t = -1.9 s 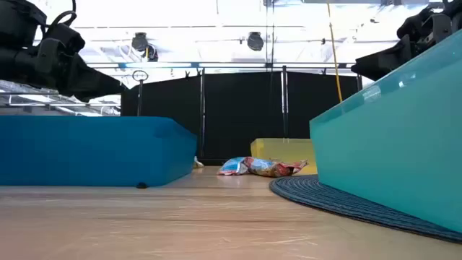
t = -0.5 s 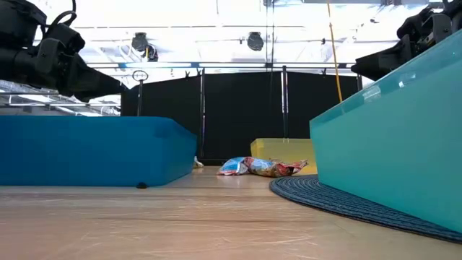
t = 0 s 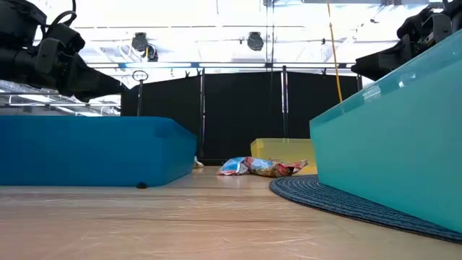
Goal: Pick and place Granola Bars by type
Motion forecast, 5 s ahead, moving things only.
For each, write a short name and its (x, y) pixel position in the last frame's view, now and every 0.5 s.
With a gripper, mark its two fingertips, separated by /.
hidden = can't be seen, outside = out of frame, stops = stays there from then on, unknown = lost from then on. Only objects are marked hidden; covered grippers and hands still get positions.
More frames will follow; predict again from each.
robot's right gripper: (358, 85)/(355, 89) (358, 85)/(355, 89) (358, 85)/(355, 89) (358, 85)/(355, 89) (358, 85)/(355, 89) (358, 85)/(355, 89) (357, 80)/(355, 85) (357, 72)/(355, 76) (341, 71)/(340, 76) (280, 124)/(283, 124) (284, 157)/(292, 157)

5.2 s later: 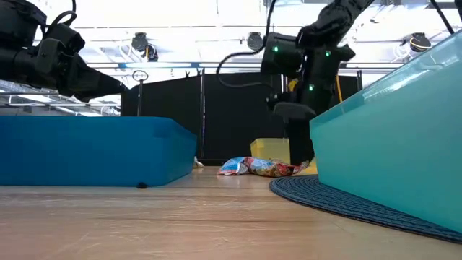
blue granola bar: (235, 166) (235, 166) (242, 167) (272, 168) (287, 168) (302, 167) (315, 167) (316, 167) hidden (310, 103) hidden
red and green granola bar: (282, 168) (276, 168) (282, 168) (302, 168) (303, 168) (304, 168) (304, 168) (299, 168) (297, 168) (293, 166) (293, 166)
red and green granola bar: (267, 168) (267, 168) (272, 168) (291, 168) (295, 168) (300, 168) (304, 168) (306, 168) (301, 168) stops
teal plastic bin: (404, 141) (404, 141) (404, 141) (404, 141) (403, 139) (401, 137) (398, 136) (391, 137) (396, 134) stops
dark blue woven placemat: (383, 202) (383, 202) (383, 202) (382, 202) (380, 200) (377, 198) (374, 196) (370, 192) stops
robot's right gripper: (286, 174)/(295, 174) (228, 136)/(234, 141) (221, 159)/(221, 159) (276, 178)/(276, 178) (308, 130)/(309, 130) (370, 184)/(367, 182) (362, 184)/(362, 175) (365, 183)/(365, 182) (345, 154)/(345, 154) (328, 76)/(328, 76) outside

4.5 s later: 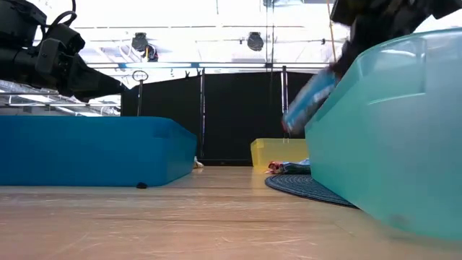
blue granola bar: (310, 103) hidden hidden (449, 19) hidden hidden hidden hidden hidden hidden hidden
robot's right gripper: (328, 76)/(328, 76) outside outside outside outside/(402, 47) (333, 78)/(324, 95) (285, 84)/(284, 85) (301, 134)/(300, 134) (300, 148)/(296, 143) (306, 170)/(301, 163) (305, 168)/(303, 164)

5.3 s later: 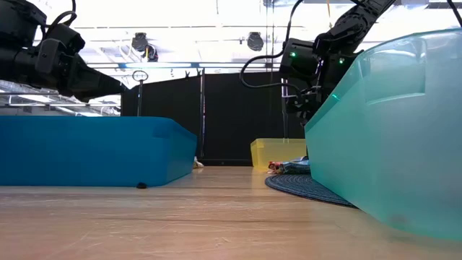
red and green granola bar: (295, 165) (284, 137) (292, 59) (338, 38) (384, 16) (375, 7) (384, 22) hidden hidden hidden hidden
robot's right gripper: (304, 167)/(304, 166) (295, 139)/(295, 139) (305, 73)/(305, 73) (367, 18)/(366, 19) (380, 26)/(380, 26) (372, 16)/(372, 16) (406, 67)/(406, 67) (407, 71)/(407, 71) (432, 91)/(432, 91) (433, 98)/(433, 98) (436, 138)/(436, 138)

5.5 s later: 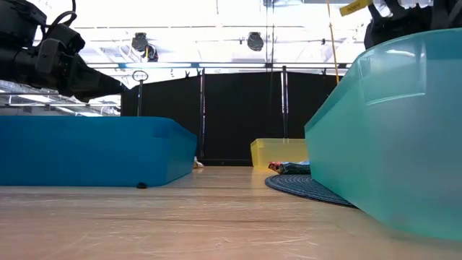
red and green granola bar: (298, 168) (298, 168) (298, 168) (298, 168) (298, 168) (298, 168) (298, 168) (299, 168) (300, 166) (302, 164) (288, 150)
teal plastic bin: (396, 134) (396, 134) (396, 134) (396, 134) (396, 134) (396, 134) (395, 122) (393, 102) (392, 92) (390, 88) (396, 139)
robot's right gripper: (441, 154)/(440, 155) (436, 153)/(433, 153) (426, 144)/(422, 145) (414, 144)/(409, 145) (384, 130)/(373, 136) (312, 91)/(305, 92) (313, 147)/(308, 143) (322, 175)/(317, 170) (320, 174)/(319, 174) (316, 173)/(316, 173) (302, 158)/(302, 158)

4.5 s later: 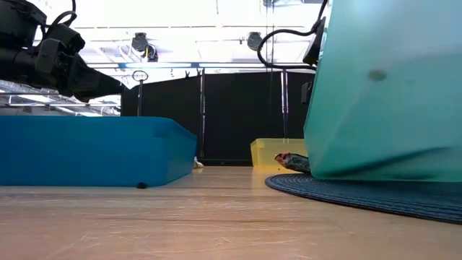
red and green granola bar: (302, 164) (288, 150) (277, 105) (300, 36) (326, 6) (349, 4) hidden hidden hidden (391, 53) hidden
teal plastic bin: (390, 88) (396, 139) stops
robot's right gripper: (316, 173)/(316, 173) (302, 158)/(302, 158) (288, 113)/(288, 113) (306, 34)/(306, 34) outside (357, 5)/(357, 5) outside outside outside outside outside

